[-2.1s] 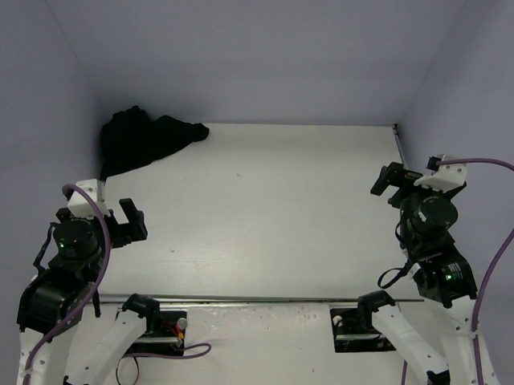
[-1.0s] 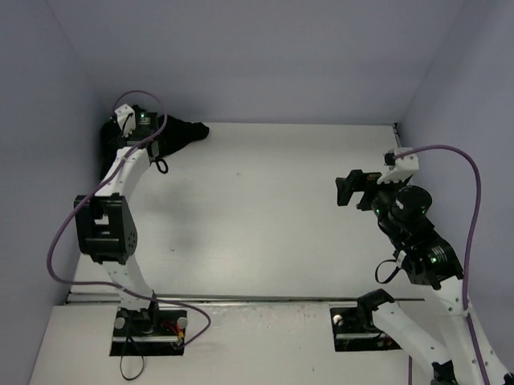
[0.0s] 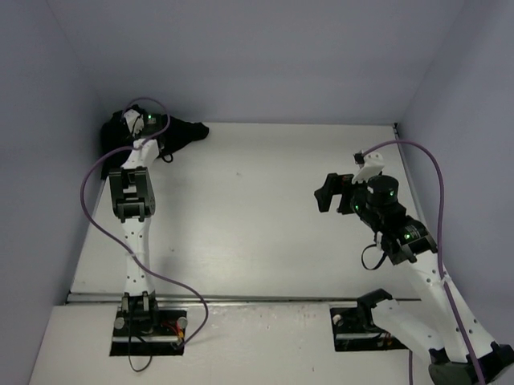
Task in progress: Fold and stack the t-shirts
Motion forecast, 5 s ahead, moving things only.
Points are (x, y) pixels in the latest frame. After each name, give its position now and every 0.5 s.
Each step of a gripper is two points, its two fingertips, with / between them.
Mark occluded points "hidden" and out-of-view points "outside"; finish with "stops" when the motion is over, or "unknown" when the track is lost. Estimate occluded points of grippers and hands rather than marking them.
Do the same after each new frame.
black t-shirt: (145, 140) (169, 157) (259, 210) (263, 214) (263, 214) (263, 214) (264, 212) (267, 199) (266, 167) (274, 142) (288, 158)
robot's left gripper: (138, 155)/(148, 147) (171, 164)/(171, 163) (216, 187)/(236, 182) (189, 188)/(208, 183) (187, 194)/(203, 190) (198, 183)/(198, 183) (194, 178)/(194, 178) (184, 168)/(184, 168) (146, 82)/(146, 82) (122, 62)/(122, 62) (123, 89)/(123, 89)
robot's right gripper: (315, 193)/(344, 190) (322, 187)/(351, 183) (335, 183)/(366, 182) (320, 196)/(347, 200) (312, 204)/(336, 207) (311, 192)/(333, 195) (307, 182)/(323, 186) (315, 179)/(315, 179) (360, 84)/(360, 84) (386, 76)/(386, 76) (392, 37)/(393, 37)

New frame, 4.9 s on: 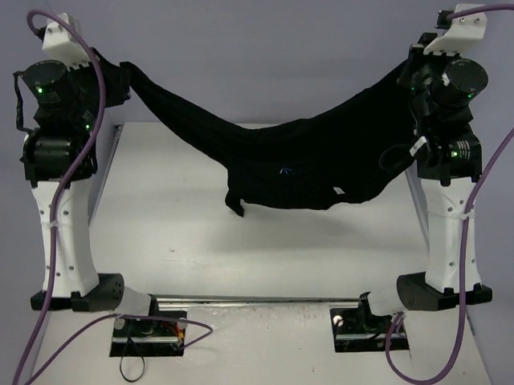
black t-shirt: (296, 149) (266, 182) (258, 190) (260, 184) (263, 176) (267, 173) (269, 172) (269, 172) (270, 172) (277, 168) (277, 168)
robot's left gripper: (126, 72)/(126, 72) (137, 146)/(137, 146) (147, 160)/(147, 160) (159, 167)/(159, 167) (163, 172)/(163, 172) (172, 163)/(172, 163) (176, 164)/(176, 164) (175, 165)/(175, 165) (163, 161)/(163, 161) (176, 176)/(176, 176) (180, 175)/(180, 175)
robot's right gripper: (414, 43)/(414, 43) (317, 91)/(319, 91) (304, 143)/(319, 143) (312, 211)/(325, 214) (329, 174)/(340, 179) (314, 167)/(328, 168) (300, 208)/(313, 209) (292, 209)/(300, 209) (325, 163)/(325, 163) (326, 179)/(338, 179) (329, 205)/(340, 207)

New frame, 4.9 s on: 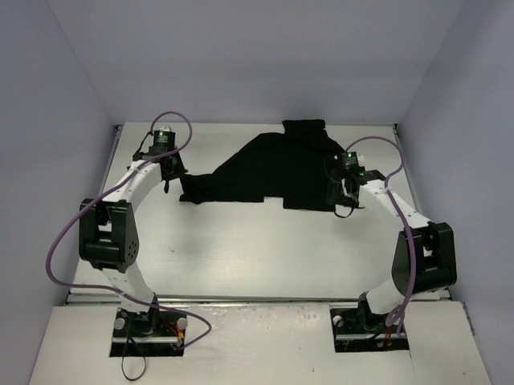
black t-shirt: (277, 168) (277, 168) (277, 168) (277, 168) (277, 168) (279, 170) (278, 171) (268, 145) (269, 116) (263, 137) (257, 185)
robot's left gripper: (180, 175)/(180, 175) (180, 176)/(180, 176) (180, 177)/(180, 177) (180, 177)/(180, 177) (180, 177)/(180, 177) (180, 176)/(180, 176) (178, 172)/(178, 172) (161, 87)/(161, 87) (137, 35)/(137, 35) (77, 36)/(77, 36) (47, 84)/(47, 84)
robot's right gripper: (331, 203)/(342, 205) (323, 208)/(334, 211) (325, 205)/(336, 208) (326, 205)/(338, 208) (328, 201)/(329, 201) (332, 197)/(332, 197) (331, 220)/(331, 220) (367, 105)/(367, 105) (409, 50)/(409, 50) (464, 53)/(464, 53) (511, 80)/(511, 80)

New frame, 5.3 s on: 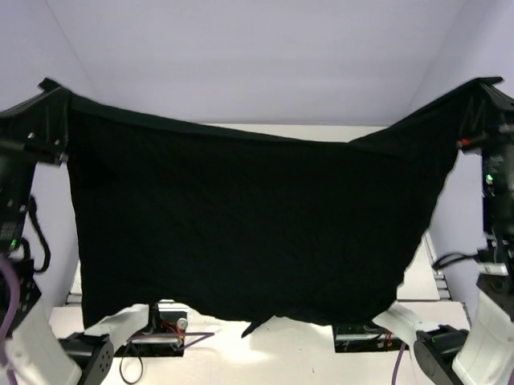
black t-shirt: (254, 214) (259, 170) (283, 107) (274, 166) (266, 192) (261, 209) (261, 207) (263, 192) (264, 184) (265, 178) (265, 178)
robot's left gripper: (70, 78)/(70, 78) (130, 42)/(130, 42) (120, 39)/(120, 39) (171, 208)/(171, 208) (168, 242)/(168, 242) (135, 228)/(154, 214) (172, 211)/(191, 205) (185, 183)/(202, 178) (189, 161)/(207, 157) (180, 168)/(198, 166) (190, 183)/(204, 186)
robot's right gripper: (476, 76)/(476, 76) (399, 44)/(399, 44) (446, 40)/(446, 40) (359, 199)/(359, 199) (335, 235)/(335, 235) (328, 229)/(345, 237) (315, 204)/(330, 207) (314, 189)/(328, 192) (323, 164)/(337, 167) (337, 165)/(353, 170) (334, 188)/(350, 193)

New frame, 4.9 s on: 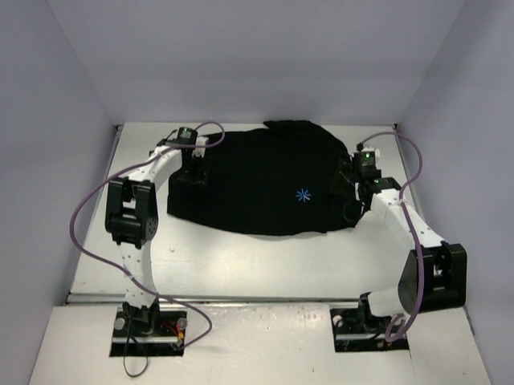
robot's left gripper: (189, 185)/(204, 188) (191, 186)/(203, 187) (186, 183)/(202, 183) (191, 179)/(202, 184) (196, 188)/(204, 195) (199, 191)/(200, 193) (198, 187)/(198, 187) (196, 190)/(196, 190) (198, 190)/(198, 190) (198, 190)/(198, 190) (197, 186)/(197, 186)
robot's right gripper: (334, 188)/(350, 193) (334, 193)/(349, 198) (334, 193)/(350, 198) (333, 195)/(348, 200) (332, 197)/(348, 201) (332, 198)/(347, 202) (330, 201)/(345, 206) (328, 191)/(337, 195) (326, 190)/(334, 194) (328, 190)/(332, 192) (332, 192)/(332, 192)

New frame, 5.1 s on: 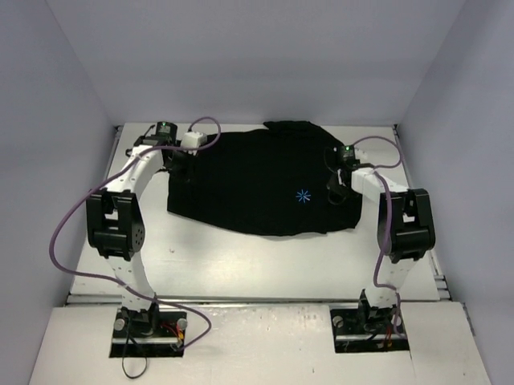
robot's left gripper: (195, 183)/(195, 183) (180, 192)/(180, 192) (173, 220)/(173, 220) (171, 227)/(171, 227) (170, 221)/(170, 221) (171, 207)/(171, 207) (168, 206)/(168, 206) (167, 212)/(167, 212) (167, 217)/(167, 217) (168, 216)/(168, 216) (167, 210)/(167, 210)
robot's right gripper: (334, 190)/(334, 190) (363, 179)/(363, 179) (371, 200)/(371, 200) (371, 204)/(371, 204) (365, 175)/(365, 175) (351, 162)/(351, 162) (346, 150)/(346, 150) (338, 146)/(338, 146) (334, 148)/(334, 148) (332, 143)/(332, 143) (331, 140)/(331, 140)

